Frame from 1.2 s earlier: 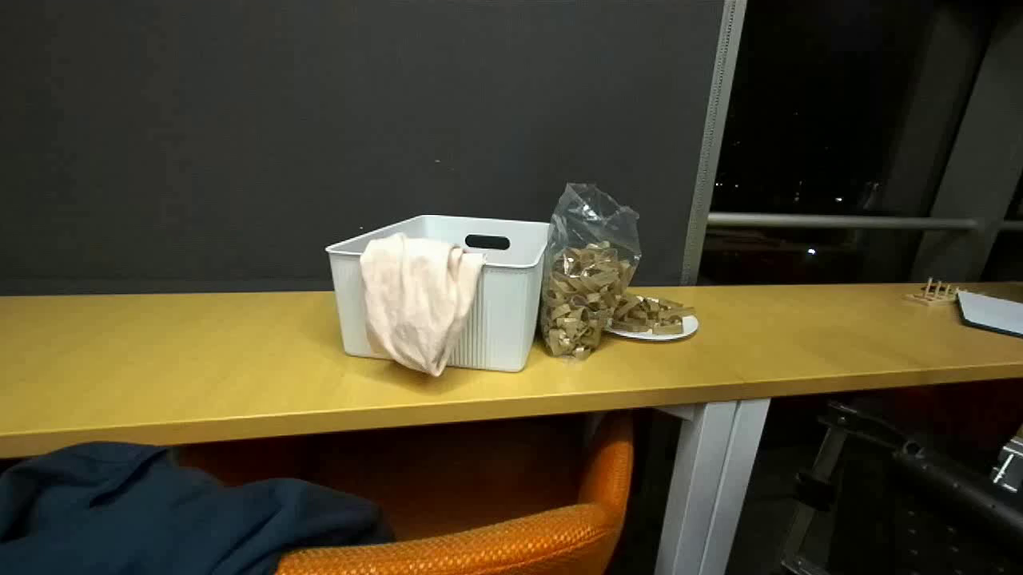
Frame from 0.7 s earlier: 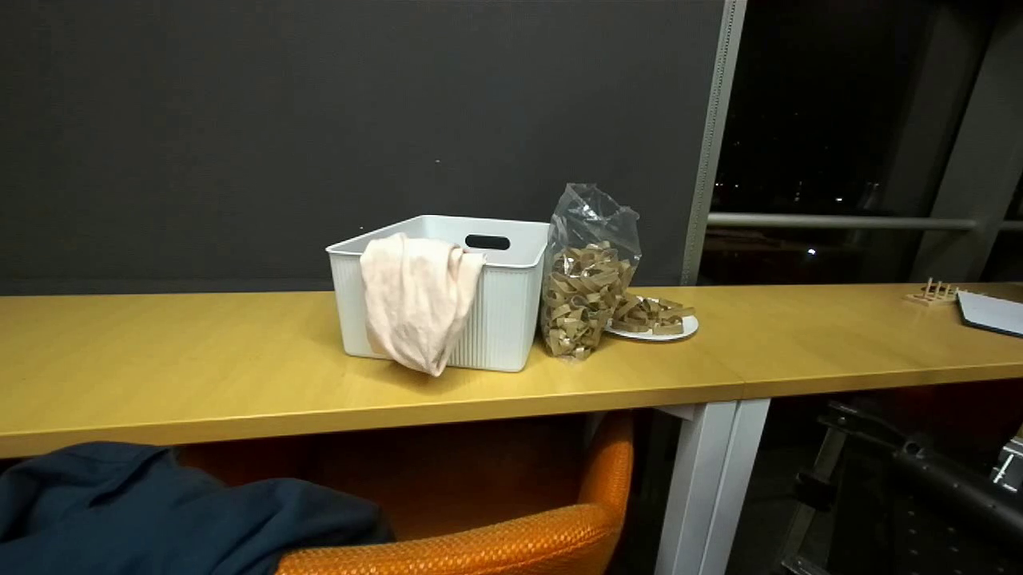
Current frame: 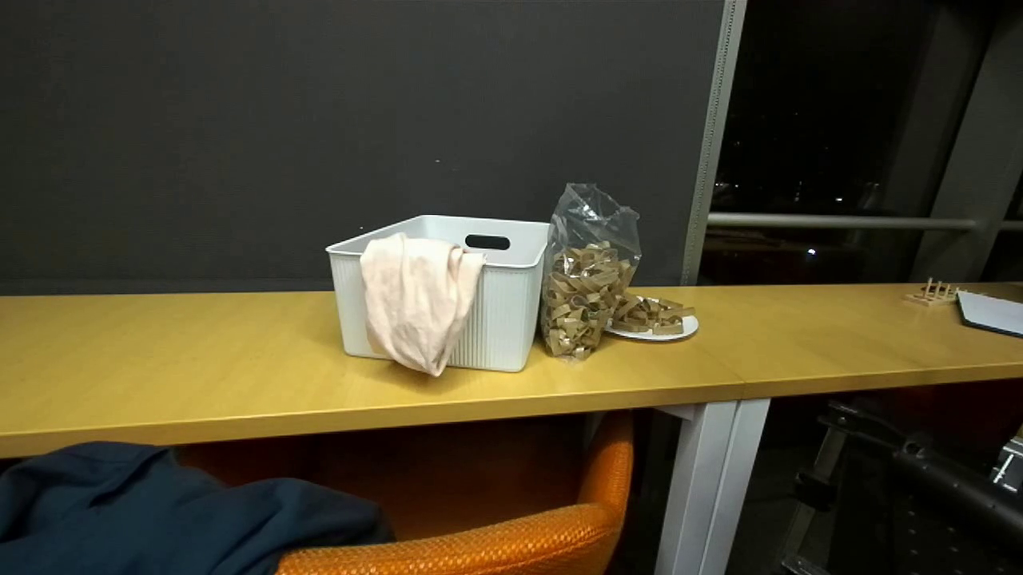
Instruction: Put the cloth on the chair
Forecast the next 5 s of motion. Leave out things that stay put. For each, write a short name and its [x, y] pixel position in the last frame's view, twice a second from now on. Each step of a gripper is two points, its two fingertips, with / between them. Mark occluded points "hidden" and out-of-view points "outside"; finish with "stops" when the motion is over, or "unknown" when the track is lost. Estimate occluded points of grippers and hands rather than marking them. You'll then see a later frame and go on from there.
gripper: outside [986, 5]/outside outside [725, 86]/[751, 71] [656, 139]/[687, 136] [613, 136]/[646, 139] [597, 171]/[638, 174] [533, 180]/[571, 188] [481, 143]/[500, 153] [486, 187]/[496, 200] [485, 214]/[490, 224]

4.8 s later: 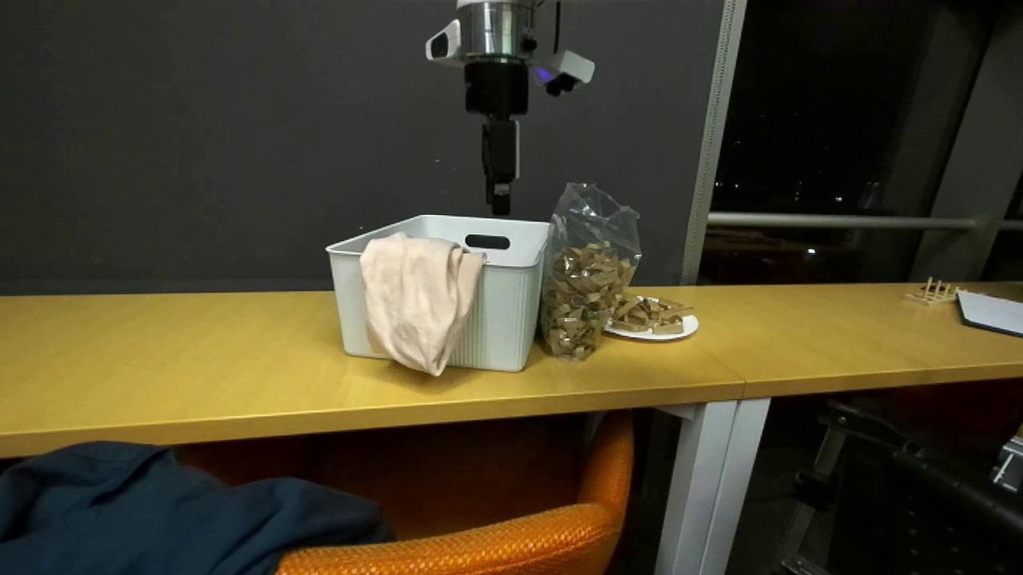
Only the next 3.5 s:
pale pink cloth: [420, 297] [420, 297] [420, 297] [420, 299] [418, 300] [394, 306] [333, 401] [284, 498]
gripper: [495, 203]/[502, 214] [456, 227]/[461, 236] [449, 246]/[454, 255] [438, 248]/[440, 253] [432, 244]/[432, 244] [378, 233]/[378, 233] [323, 255]/[323, 255] [234, 407]/[236, 417]

